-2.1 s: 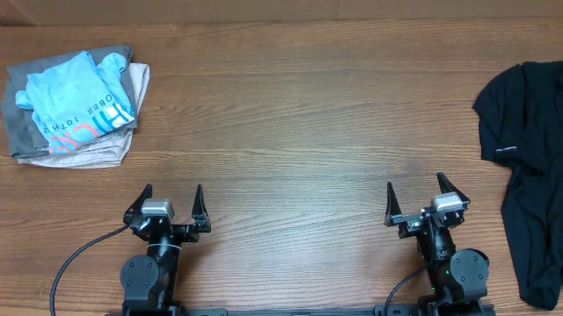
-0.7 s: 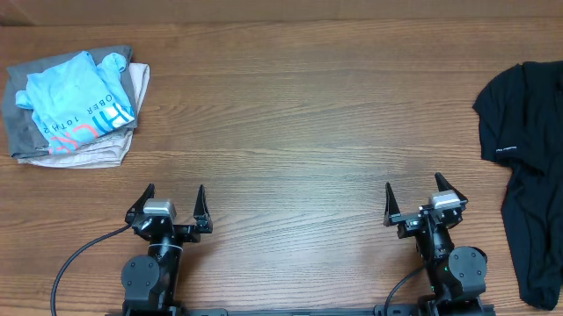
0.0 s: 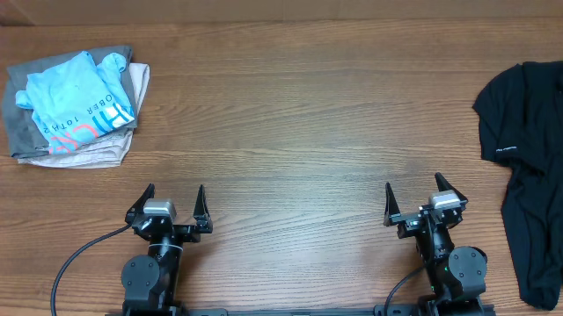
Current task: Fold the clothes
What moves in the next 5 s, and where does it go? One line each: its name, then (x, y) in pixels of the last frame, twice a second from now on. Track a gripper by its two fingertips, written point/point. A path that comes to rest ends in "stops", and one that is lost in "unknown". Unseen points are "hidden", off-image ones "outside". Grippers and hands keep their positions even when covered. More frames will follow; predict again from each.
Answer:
robot's right gripper: (389, 185)/(436, 175) (389, 185)/(436, 175) (389, 185)/(436, 175) (389, 185)/(436, 175) (389, 185)/(436, 175) (389, 185)/(436, 175) (389, 185)/(436, 175) (389, 179)/(439, 166) (431, 171)/(491, 158) (466, 122)/(537, 126) (473, 90)/(533, 103)

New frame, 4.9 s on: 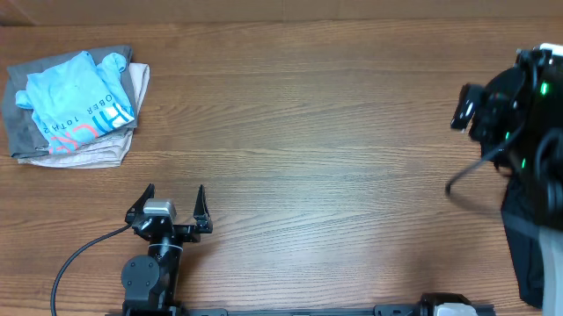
black shirt with sleeve logo: (535, 171) (535, 171) (535, 171) (535, 171) (535, 171) (535, 171) (535, 171) (534, 170) (532, 167) (530, 164) (510, 158)
robot's right gripper: (464, 95)/(529, 104) (511, 102)/(546, 123) (492, 132)/(514, 152) (501, 136)/(527, 168) (498, 144)/(514, 166) (503, 148)/(507, 153) (501, 145)/(509, 157) (501, 151)/(502, 151) (517, 106)/(517, 107) (523, 90)/(523, 90) (468, 80)/(468, 80)

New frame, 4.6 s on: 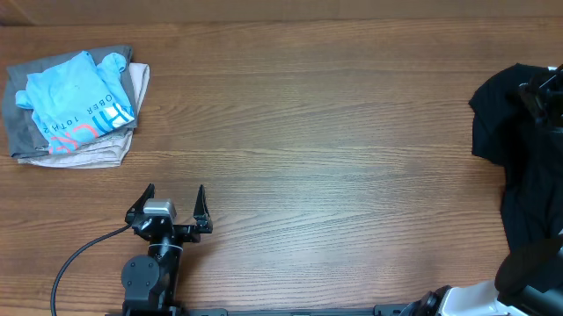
black shirt with sleeve logo: (530, 163) (505, 157) (480, 151) (436, 155) (392, 159) (343, 162) (343, 172) (343, 174) (343, 174) (338, 174) (311, 174)
robot's right gripper: (521, 93)/(521, 93) (453, 75)/(453, 75) (404, 40)/(405, 40) (377, 23)/(377, 23) (285, 41)/(286, 41) (229, 80)/(229, 80) (202, 110)/(234, 108) (343, 76)/(388, 90) (402, 121)/(404, 122) (367, 149)/(369, 150) (275, 148)/(278, 148)

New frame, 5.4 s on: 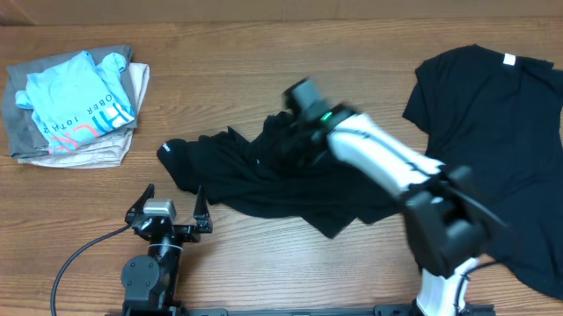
black shirt with white neck tag: (499, 158) (499, 158) (499, 158) (500, 157) (508, 152) (511, 154) stops
robot's right gripper: (275, 148)/(290, 150) (413, 140)/(416, 142) (437, 189)/(437, 190) (444, 193)/(444, 194) (517, 210)/(517, 211) (539, 164)/(541, 172) (447, 128)/(447, 128) (432, 145)/(432, 145) (455, 107)/(455, 107) (452, 95)/(476, 120) (411, 110)/(439, 130)

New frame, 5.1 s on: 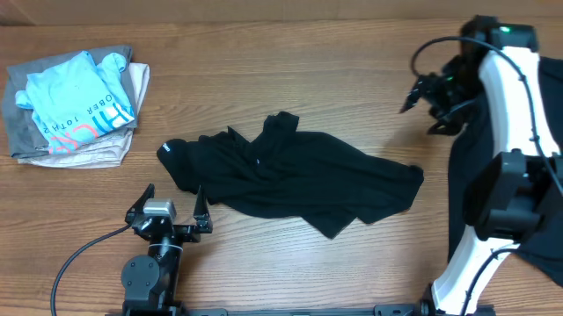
robot's right gripper: (399, 117)/(427, 135) (349, 153)/(370, 157) (336, 204)/(358, 205) (331, 243)/(343, 247) (323, 238)/(336, 244) (332, 236)/(344, 242) (341, 227)/(354, 233) (335, 225)/(347, 232) (333, 223)/(347, 231) (331, 224)/(349, 234) (331, 219)/(348, 228)

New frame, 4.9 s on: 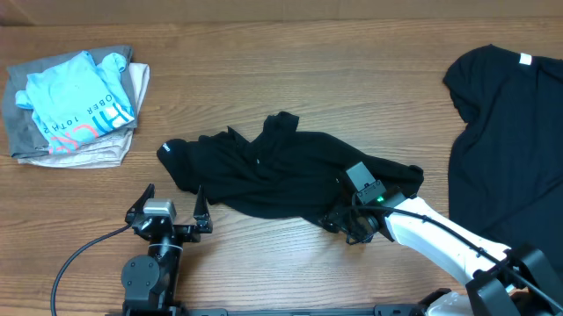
robot's right gripper: (331, 219)/(348, 229) (335, 221)/(343, 225) (334, 229)/(342, 233) (328, 235)/(338, 240) (325, 235)/(341, 242) (324, 235)/(336, 241) (327, 238)/(332, 241) stops

